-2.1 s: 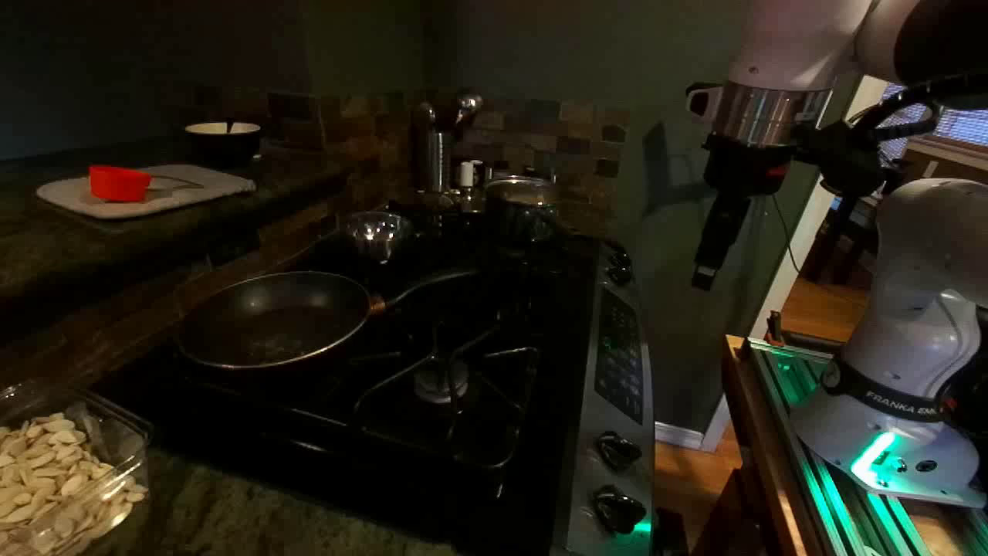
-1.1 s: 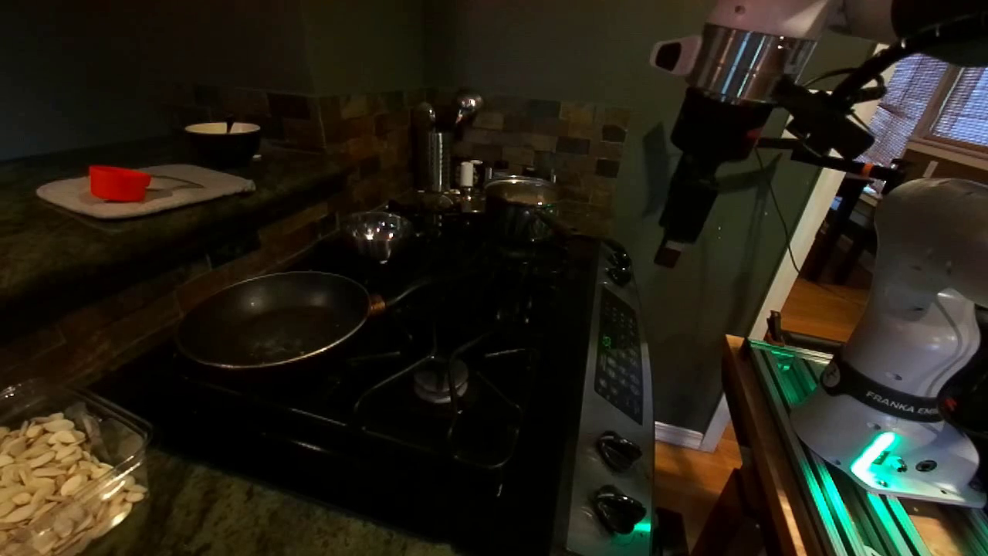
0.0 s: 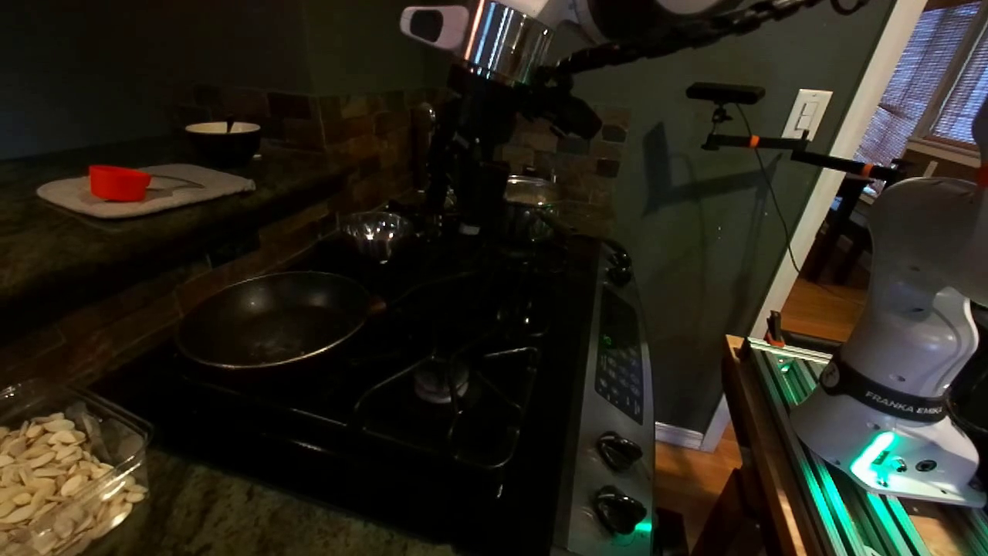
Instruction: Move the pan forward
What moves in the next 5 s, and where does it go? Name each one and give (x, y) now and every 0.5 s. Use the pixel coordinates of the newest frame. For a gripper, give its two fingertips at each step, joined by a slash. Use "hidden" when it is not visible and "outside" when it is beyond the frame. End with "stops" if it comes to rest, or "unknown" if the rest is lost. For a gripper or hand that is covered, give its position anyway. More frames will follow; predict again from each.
black frying pan: (286, 320) (286, 320) (286, 320) (286, 320) (285, 320) (284, 320) (283, 320) (281, 320) (279, 320) (275, 321) (261, 335)
gripper: (433, 213)/(458, 249) (430, 212)/(456, 248) (396, 235)/(428, 268) (387, 255)/(419, 287) (393, 285)/(415, 306) (390, 298)/(404, 311) (382, 290)/(406, 314) (385, 296)/(399, 311) (386, 295)/(403, 312) (385, 293)/(408, 317) (386, 300)/(397, 311)

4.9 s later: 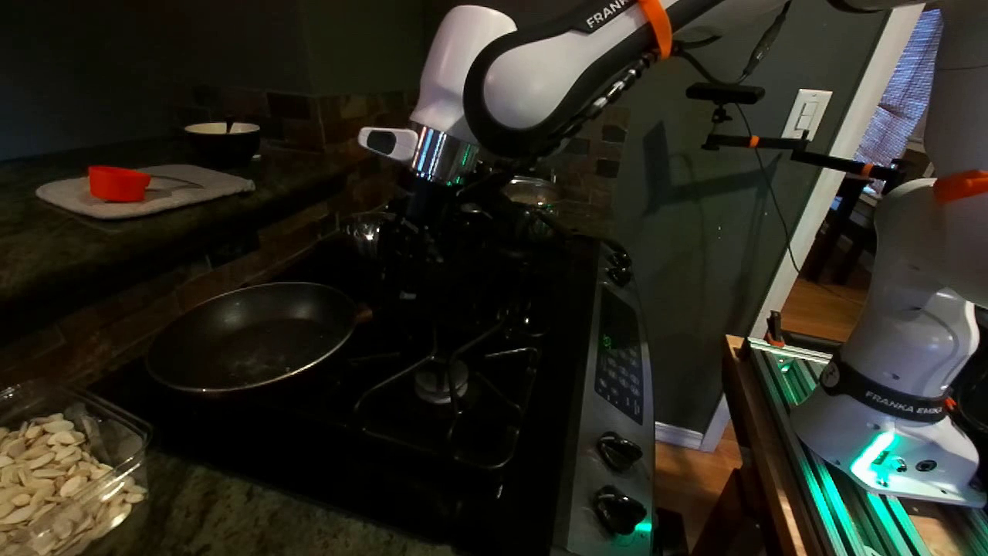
black frying pan: (262, 335) (254, 337) (251, 332) (277, 316) (330, 321) (381, 330) (419, 334) (446, 337) (450, 337) (447, 337) (439, 331)
gripper: (387, 301)/(398, 312) (379, 293)/(389, 305) (376, 286)/(385, 297) (395, 276)/(403, 285) (437, 279)/(449, 287) (479, 283)/(494, 290) (509, 291)/(525, 297) (529, 296)/(546, 302) (531, 296)/(548, 302) (522, 292)/(539, 298) (502, 282)/(519, 289)

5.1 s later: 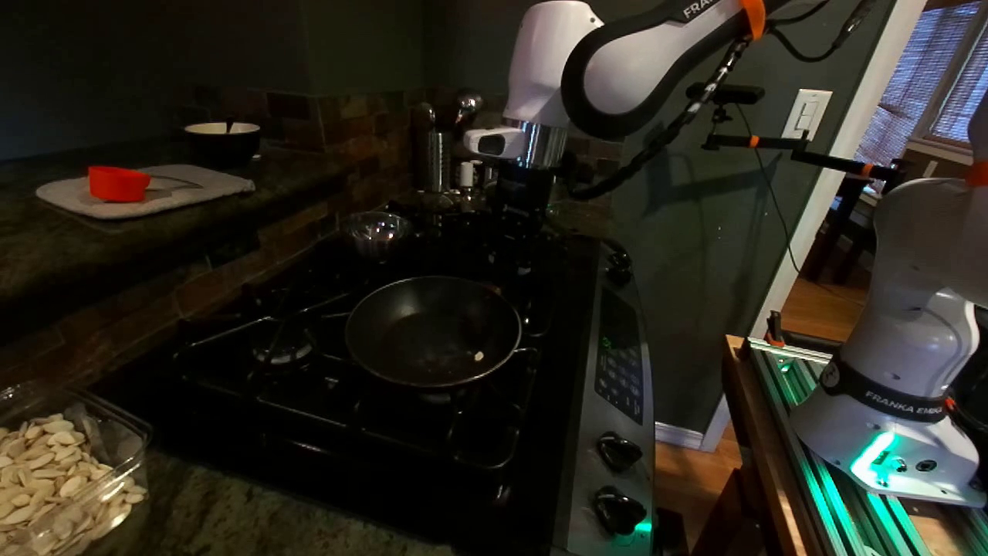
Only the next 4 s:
black frying pan: (437, 329) (434, 326) (429, 326) (429, 327) (442, 331) (458, 334) (455, 336) (448, 337) (440, 338)
gripper: (499, 280)/(515, 287) (487, 277)/(503, 284) (481, 273)/(498, 279) (481, 273)/(498, 279) (480, 273)/(498, 277) (471, 274)/(490, 276) (455, 272)/(474, 275) (446, 275)/(465, 278) (427, 260)/(467, 268)

